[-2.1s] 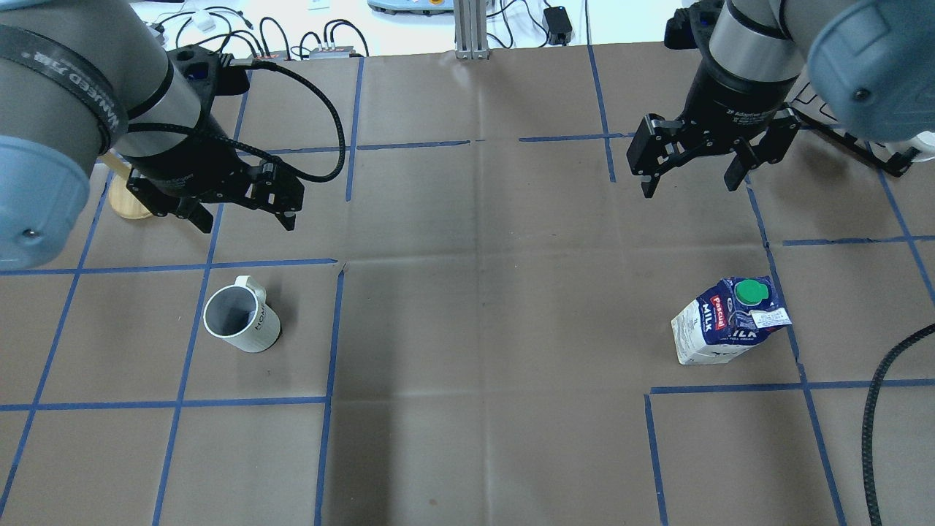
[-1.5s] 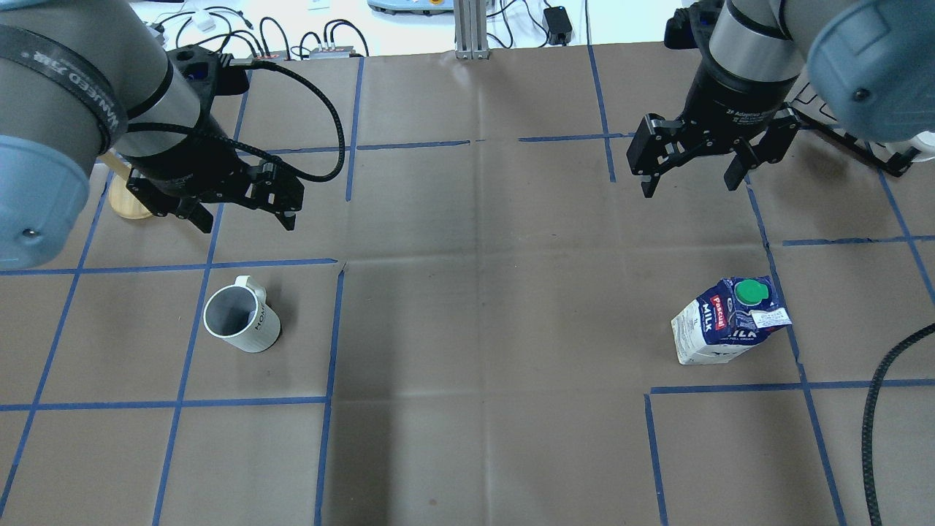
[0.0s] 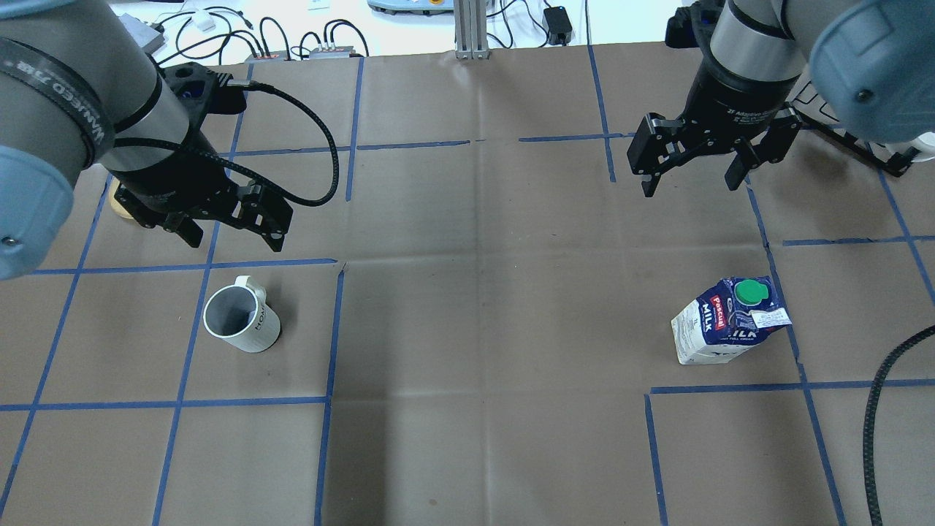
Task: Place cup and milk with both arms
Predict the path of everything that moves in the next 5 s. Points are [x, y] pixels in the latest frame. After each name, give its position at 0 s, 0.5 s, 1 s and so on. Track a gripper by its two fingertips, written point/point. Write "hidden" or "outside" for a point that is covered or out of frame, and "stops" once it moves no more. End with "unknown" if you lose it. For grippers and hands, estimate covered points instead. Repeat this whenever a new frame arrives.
white mug: [243, 316] [243, 316] [243, 316] [243, 316] [243, 316] [243, 316] [258, 295] [279, 266] [314, 230] [398, 171] [433, 159]
robot's left gripper: [202, 240]/[277, 244] [166, 274]/[237, 270] [145, 287]/[208, 284] [163, 303]/[221, 300] [172, 292]/[226, 292] [187, 306]/[236, 306] [204, 317]/[231, 317] [221, 306]/[223, 306] [290, 223]/[292, 223] [376, 166]/[378, 166] [412, 156]/[414, 157]
robot's right gripper: [650, 190]/[727, 184] [650, 189]/[728, 184] [649, 185]/[727, 180] [648, 182]/[727, 178] [650, 191]/[728, 191] [659, 193]/[738, 194] [663, 188]/[744, 191] [661, 193]/[741, 196] [659, 198]/[739, 200] [659, 201]/[738, 202] [658, 208]/[737, 210]

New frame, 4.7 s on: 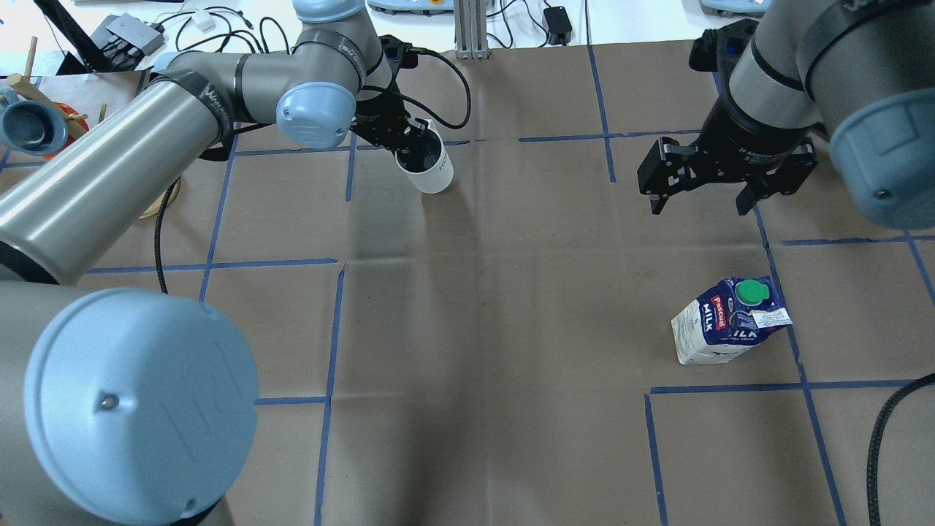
white mug: [425, 159] [438, 159] stops
blue and white milk carton: [728, 321] [728, 321] [728, 321] [728, 321] [728, 321] [728, 321] [728, 321] [728, 321] [729, 320] [736, 299] [746, 235]
robot's left gripper: [399, 157]/[401, 157] [417, 156]/[419, 157] [419, 159]/[422, 159] [403, 152]/[437, 157] [370, 127]/[422, 134] [295, 135]/[359, 143] [244, 191]/[317, 198] [236, 233]/[309, 239] [230, 233]/[302, 238] [232, 209]/[303, 214] [225, 191]/[297, 196]
robot's right gripper: [658, 206]/[737, 208] [658, 208]/[737, 210] [662, 207]/[741, 208] [676, 205]/[754, 203] [754, 219]/[834, 218] [750, 251]/[829, 253] [731, 272]/[803, 274] [714, 298]/[781, 300] [719, 303]/[766, 304] [728, 288]/[767, 289] [750, 215]/[793, 215]

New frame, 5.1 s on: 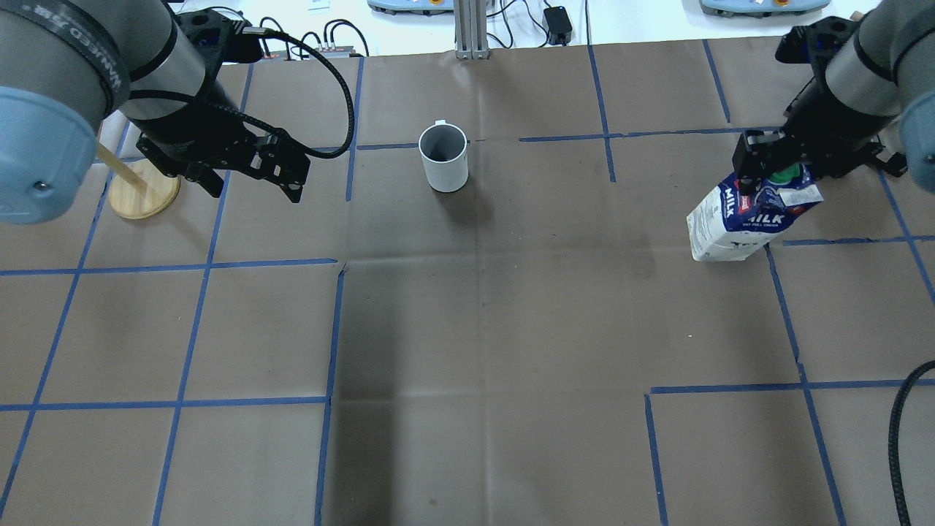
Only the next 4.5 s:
blue and white milk carton: [749, 213] [647, 133] [531, 125] [499, 132] [492, 139] stops
robot's right gripper: [744, 187]/[787, 187] [644, 102]/[682, 98] [513, 95]/[547, 92] [477, 114]/[509, 113] [475, 113]/[520, 112] [486, 98]/[544, 96] [542, 109]/[606, 102] [616, 163]/[689, 160] [640, 198]/[718, 197] [645, 192]/[725, 192]

